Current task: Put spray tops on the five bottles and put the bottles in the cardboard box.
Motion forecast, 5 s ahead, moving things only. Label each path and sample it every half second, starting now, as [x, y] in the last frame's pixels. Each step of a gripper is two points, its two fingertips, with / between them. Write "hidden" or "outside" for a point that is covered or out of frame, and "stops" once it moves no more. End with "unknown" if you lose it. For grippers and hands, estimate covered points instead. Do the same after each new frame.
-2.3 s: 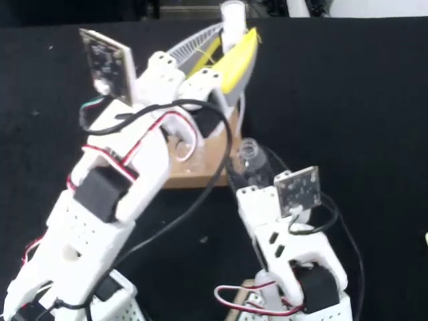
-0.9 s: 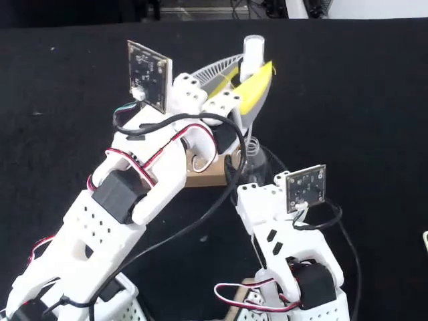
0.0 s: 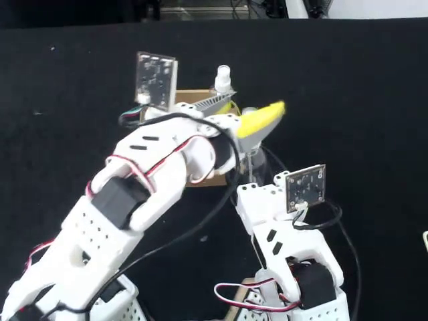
white spray top: [249, 128] [259, 119] [269, 113] [269, 110] [244, 99] [243, 111] [238, 108] [239, 99] [237, 101] [234, 106] [233, 110]
clear plastic bottle: [252, 165] [254, 149] [256, 133] [254, 125] [238, 127] [237, 136] [234, 136] [233, 130] [231, 131] [229, 136] [229, 141]
left gripper: [236, 92]/[284, 104] [175, 95]/[219, 98] [121, 98]/[161, 95] [97, 111]/[128, 102] [94, 129]/[102, 125] [98, 134]/[104, 130] stops
right gripper: [227, 156]/[262, 146] [229, 138]/[270, 131] [231, 123]/[277, 118] [229, 114]/[278, 112] [217, 113]/[255, 107] [217, 122]/[252, 117] [214, 124]/[248, 119] [214, 117]/[246, 114] [213, 119]/[243, 116] [212, 124]/[242, 120] [212, 129]/[241, 125]

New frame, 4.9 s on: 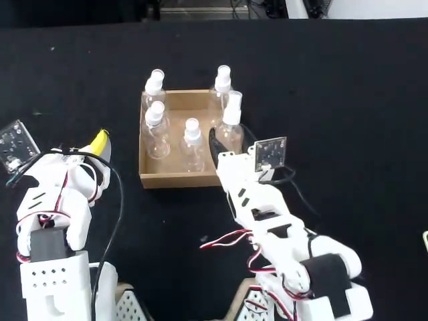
white spray top: [233, 110] [233, 114] [231, 114] [235, 114] [235, 112] [236, 110] [235, 107] [233, 105] [235, 105] [241, 102] [244, 101]
clear plastic bottle: [229, 140] [229, 144] [229, 144] [232, 144] [232, 142] [233, 140] [232, 138] [231, 136] [232, 135] [235, 133] [237, 132]
right gripper: [212, 128]/[241, 124] [212, 132]/[241, 128] [211, 132]/[240, 128] [214, 131]/[243, 126] [214, 129]/[244, 124] [215, 126]/[244, 121] [214, 123]/[243, 118] [213, 121]/[242, 116] [214, 121]/[243, 115] [217, 120]/[249, 112] [219, 119]/[252, 111]

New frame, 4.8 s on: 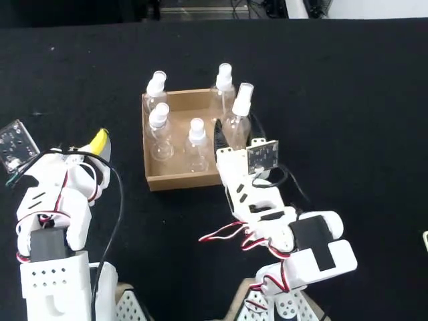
white spray top: [243, 101] [245, 102] [301, 96] [357, 91] [390, 96] [393, 112] [398, 116] [398, 117] [397, 117] [395, 116] [389, 112]
clear plastic bottle: [236, 132] [239, 133] [291, 128] [343, 124] [374, 127] [375, 138] [377, 141] [377, 141] [376, 142] [374, 141] [370, 139]
left gripper: [98, 133]/[104, 130] [96, 131]/[103, 127] [101, 143]/[108, 140] [106, 156]/[112, 152] [109, 161]/[115, 157] [109, 157]/[115, 154] stops
right gripper: [218, 119]/[251, 111] [220, 118]/[254, 111] [272, 115]/[304, 113] [325, 111]/[354, 115] [358, 112]/[387, 122] [360, 120]/[393, 131] [362, 122]/[396, 134] [365, 122]/[396, 134] [368, 122]/[395, 134] [367, 122]/[393, 133] [361, 122]/[387, 131]

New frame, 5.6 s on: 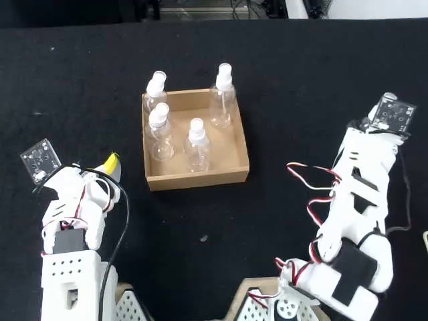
white spray top: [381, 108] [345, 88] [267, 98] [247, 106] [240, 108] [237, 111] [235, 112] [237, 119] stops
clear plastic bottle: [364, 136] [328, 118] [257, 128] [240, 132] [235, 135] [233, 138] [232, 140] [233, 146] stops
right gripper: [353, 122]/[381, 128] [312, 106]/[342, 112] [241, 118]/[270, 118] [222, 125]/[252, 122] [218, 128]/[248, 122] [216, 131]/[246, 124] [215, 132]/[246, 125] [217, 132]/[257, 120] [218, 131]/[267, 117] [219, 137]/[271, 122] [221, 140]/[273, 126]

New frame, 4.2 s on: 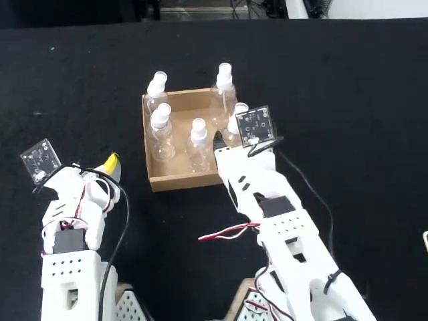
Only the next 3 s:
left gripper: [109, 157]/[115, 154] [109, 157]/[115, 154] [109, 157]/[115, 154] [109, 157]/[115, 154] [105, 160]/[111, 157] [92, 176]/[98, 173] [102, 188]/[108, 185]
right gripper: [218, 131]/[270, 117] [220, 142]/[272, 126] [222, 139]/[273, 126] [225, 140]/[277, 128] [244, 153]/[292, 145] [279, 173]/[308, 173] [284, 191]/[294, 190]

